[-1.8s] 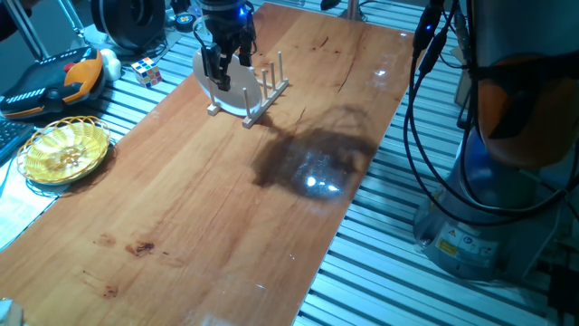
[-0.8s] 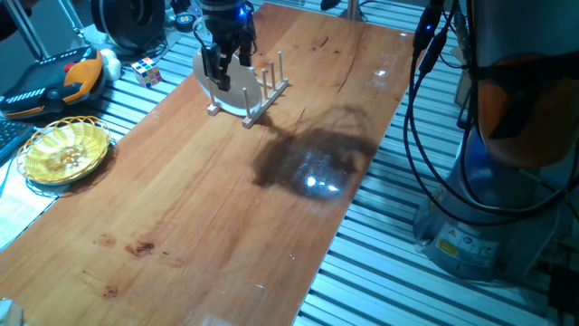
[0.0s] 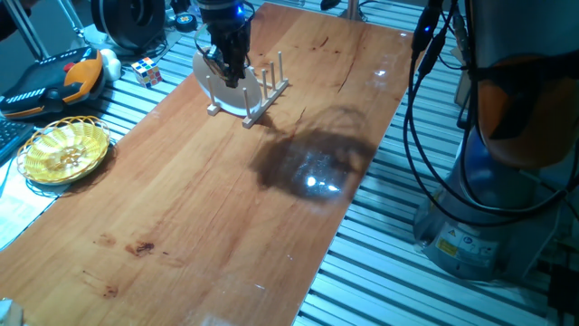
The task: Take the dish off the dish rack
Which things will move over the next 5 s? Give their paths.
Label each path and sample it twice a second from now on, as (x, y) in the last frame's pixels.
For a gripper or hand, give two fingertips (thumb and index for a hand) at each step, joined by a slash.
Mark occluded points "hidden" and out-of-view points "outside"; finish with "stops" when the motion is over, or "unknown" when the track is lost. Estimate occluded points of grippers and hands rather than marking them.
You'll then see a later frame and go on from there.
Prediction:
gripper: (232, 86)/(240, 77) (237, 81)/(237, 81) (237, 74)/(237, 74) (237, 70)/(237, 70) (239, 67)/(239, 67) (239, 67)/(239, 66) (239, 66)/(239, 66) (240, 65)/(240, 65) (240, 66)/(242, 64) (239, 66)/(243, 62) (241, 66)/(247, 61)

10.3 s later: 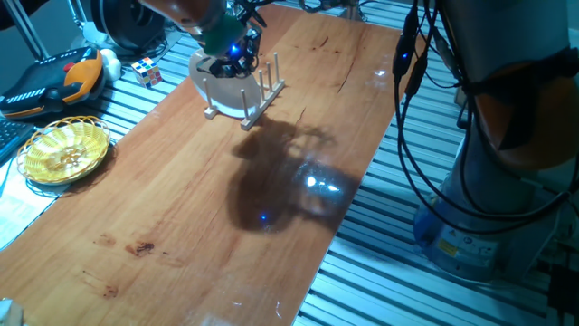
gripper: (248, 71)/(249, 70) (247, 72)/(248, 71) (246, 70)/(247, 69) (245, 68)/(246, 67) (245, 64)/(245, 64) (245, 60)/(245, 59) stops

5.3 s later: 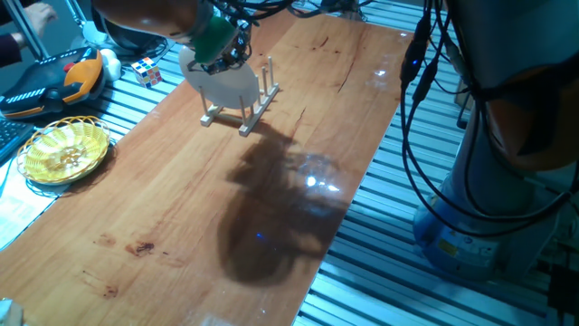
white dish: (219, 75) (218, 75) (219, 72) (218, 64) (219, 59) (211, 61) (195, 79) (184, 97) (178, 124) (176, 140) (175, 143)
human hand on the left: (29, 34)/(33, 40) (30, 36)/(34, 41) (29, 35)/(34, 40) (27, 32)/(31, 37) (25, 29)/(30, 35) (19, 23)/(23, 32) (13, 19)/(17, 30) (9, 19)/(13, 30) (9, 20)/(13, 30) (10, 21)/(16, 31) (15, 24)/(21, 33)
gripper: (241, 59)/(242, 58) (241, 59)/(242, 58) (242, 55)/(243, 54) (242, 44)/(243, 44) (244, 40)/(244, 39) (237, 41)/(238, 40) (225, 52)/(226, 52) (213, 75)/(214, 74) (207, 97)/(208, 97) (207, 112)/(208, 111) (207, 119)/(207, 119)

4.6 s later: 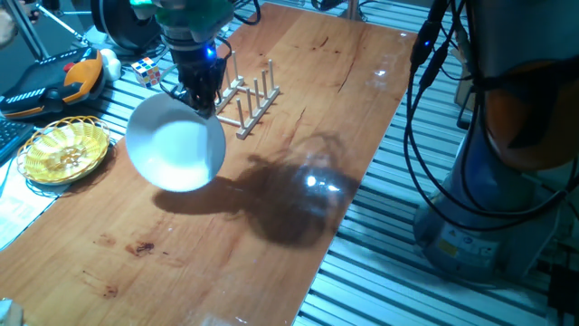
white dish: (175, 142) (175, 144) (175, 145) (172, 150) (161, 169) (152, 184) (154, 187) (155, 187) (157, 188) (160, 189) (162, 189)
human hand on the left: (11, 21)/(16, 31) (17, 25)/(22, 33) (22, 29)/(28, 36) (27, 32)/(33, 38) (27, 33)/(34, 41) stops
human hand on the right: outside outside outside (48, 18)/(57, 10) (46, 24)/(55, 16) (43, 29)/(52, 22) (44, 31)/(54, 24) stops
gripper: (207, 115)/(208, 114) (207, 119)/(207, 119) (207, 119)/(208, 118) (205, 125)/(206, 124) (192, 146)/(193, 145) (185, 158)/(186, 157) (186, 161)/(187, 160) stops

